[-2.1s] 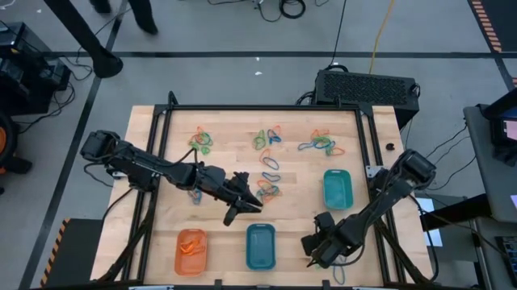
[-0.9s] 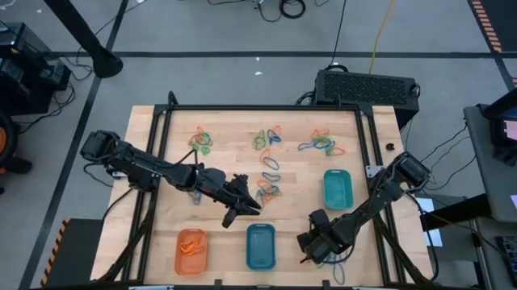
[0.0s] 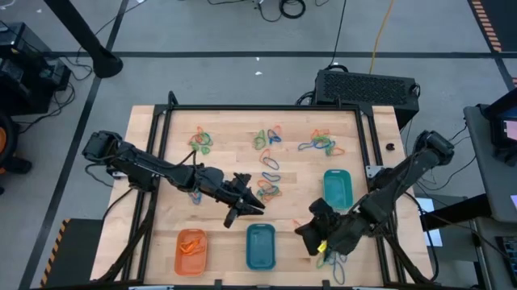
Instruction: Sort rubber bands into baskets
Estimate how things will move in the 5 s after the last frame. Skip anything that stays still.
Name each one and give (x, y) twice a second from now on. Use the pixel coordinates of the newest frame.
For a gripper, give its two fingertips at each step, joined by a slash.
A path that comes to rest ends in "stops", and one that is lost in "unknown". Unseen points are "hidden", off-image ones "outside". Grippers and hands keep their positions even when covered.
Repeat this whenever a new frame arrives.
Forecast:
orange rubber band: (297, 226) (290, 225) (282, 224) (274, 226) (260, 238) (255, 242) hidden hidden hidden hidden hidden
robot's left gripper: (265, 208)/(264, 214) (278, 219)/(274, 225) (279, 222)/(276, 227) (276, 226)/(276, 226) (260, 243)/(260, 243) (258, 237)/(258, 237) (260, 244)/(260, 244) (203, 268)/(203, 268) (186, 252)/(186, 252) (189, 253)/(190, 257) (201, 236)/(202, 243)
robot's right gripper: (295, 231)/(295, 231) (279, 229)/(279, 229) (276, 225)/(276, 225) (277, 229)/(278, 225) (278, 230)/(280, 222) (299, 234)/(302, 225) (309, 246)/(310, 235) (308, 243)/(309, 233) (303, 239)/(305, 229) (300, 235)/(302, 225) (292, 221)/(295, 211)

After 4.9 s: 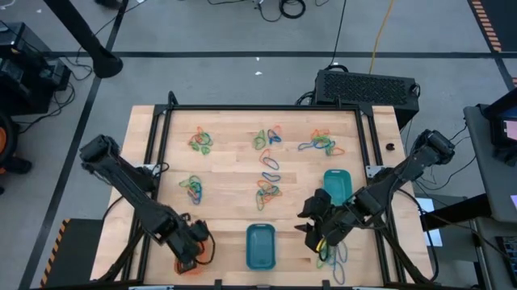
orange rubber band: (337, 151) (337, 151) (337, 151) (337, 151) (337, 151) hidden hidden hidden hidden (282, 194) (280, 193)
robot's left gripper: (194, 246)/(195, 253) (223, 189)/(225, 196) (240, 177)/(241, 183) (243, 164)/(244, 169) (242, 165)/(244, 170) (242, 165)/(244, 170) (243, 165)/(244, 170) (252, 161)/(253, 166) (269, 166)/(269, 169) (277, 172)/(277, 175) (277, 179)/(277, 182)
robot's right gripper: (295, 226)/(298, 216) (285, 179)/(290, 174) (326, 148)/(331, 143) (339, 146)/(342, 140) (342, 152)/(344, 146) (345, 156)/(345, 156) (351, 145)/(351, 145) (331, 150)/(331, 150) (298, 172)/(298, 172) (287, 191)/(287, 191) (284, 192)/(284, 192)

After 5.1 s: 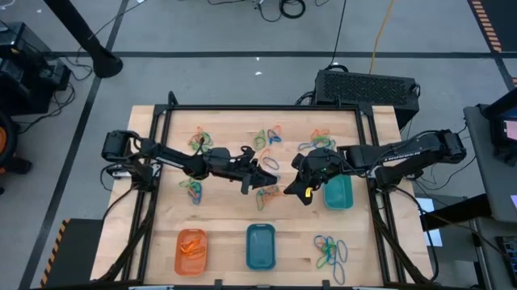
robot's left gripper: (277, 180)/(277, 183) (277, 183)/(276, 186) (275, 186)/(275, 190) (275, 189)/(274, 193) (275, 190)/(275, 191) (261, 220)/(261, 220) (222, 246)/(222, 246) (193, 250)/(194, 250) (190, 245)/(190, 248) (192, 244)/(193, 251) (196, 240)/(198, 246)
robot's right gripper: (284, 192)/(284, 192) (284, 193)/(284, 193) (285, 195)/(285, 195) (284, 190)/(284, 190) (284, 190)/(284, 189) (287, 192)/(288, 185) (284, 187)/(286, 179) (273, 184)/(275, 178) (273, 201)/(275, 194) (275, 176)/(280, 170) (271, 153)/(278, 149)

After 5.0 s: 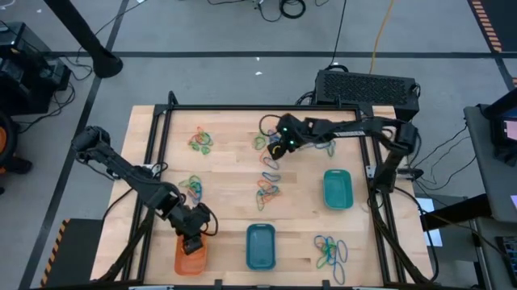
orange rubber band: (265, 156) hidden hidden hidden (258, 151) (258, 162) (259, 168) (260, 171) (260, 172) (259, 168) (260, 166)
robot's left gripper: (196, 240)/(198, 246) (196, 223)/(197, 230) (203, 207)/(204, 214) (207, 199)/(208, 206) (231, 197)/(231, 203) (244, 175)/(244, 179) (254, 175)/(253, 177) (256, 168)/(255, 169) stops
robot's right gripper: (271, 153)/(278, 149) (264, 156)/(271, 153) (265, 157)/(270, 155) (263, 155)/(264, 155) (259, 143)/(259, 143) (260, 163)/(260, 163) (260, 165)/(260, 165) (261, 169)/(261, 169) (262, 169)/(262, 169) (261, 164)/(261, 164) (261, 164)/(261, 164)

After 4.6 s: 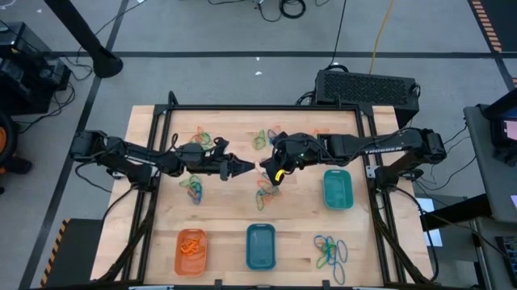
orange rubber band: (259, 168) (260, 166) (260, 166) (260, 167) (259, 173) (253, 196) hidden hidden hidden hidden hidden
robot's left gripper: (256, 166)/(255, 167) (256, 164)/(255, 165) (256, 161)/(256, 163) (260, 163)/(261, 165) (260, 167)/(260, 167) (247, 213)/(247, 213) (203, 271)/(203, 271) (191, 266)/(191, 266) (180, 266)/(182, 269) (182, 259)/(184, 262) (198, 243)/(199, 246)
robot's right gripper: (261, 165)/(261, 164) (261, 163)/(261, 163) (261, 161)/(261, 161) (261, 161)/(261, 161) (260, 162)/(261, 161) (265, 179)/(267, 172) (267, 178)/(269, 169) (264, 169)/(266, 161) (264, 169)/(266, 161) (263, 169)/(266, 160) (270, 156)/(274, 148)

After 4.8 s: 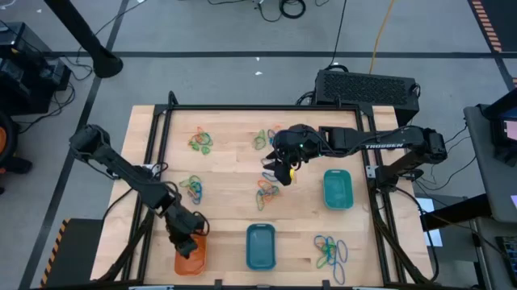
orange rubber band: hidden hidden (321, 133) (321, 133) (321, 133) (321, 133) (321, 133) (321, 133) (304, 131) (282, 145) (273, 171)
robot's left gripper: (186, 256)/(188, 259) (221, 205)/(222, 208) (235, 182)/(236, 185) (237, 185)/(238, 188) (237, 185)/(238, 187) (237, 185)/(238, 187) (237, 185)/(238, 188) (237, 185)/(238, 187) (238, 184)/(239, 187) (254, 168)/(254, 172) (259, 168)/(259, 176)
robot's right gripper: (264, 166)/(266, 158) (291, 141)/(296, 135) (307, 130)/(314, 126) (311, 135)/(317, 131) (315, 131)/(321, 127) (311, 134)/(317, 131) (308, 139)/(314, 136) (308, 137)/(308, 137) (301, 118)/(301, 118) (277, 143)/(277, 143) (270, 170)/(270, 170)

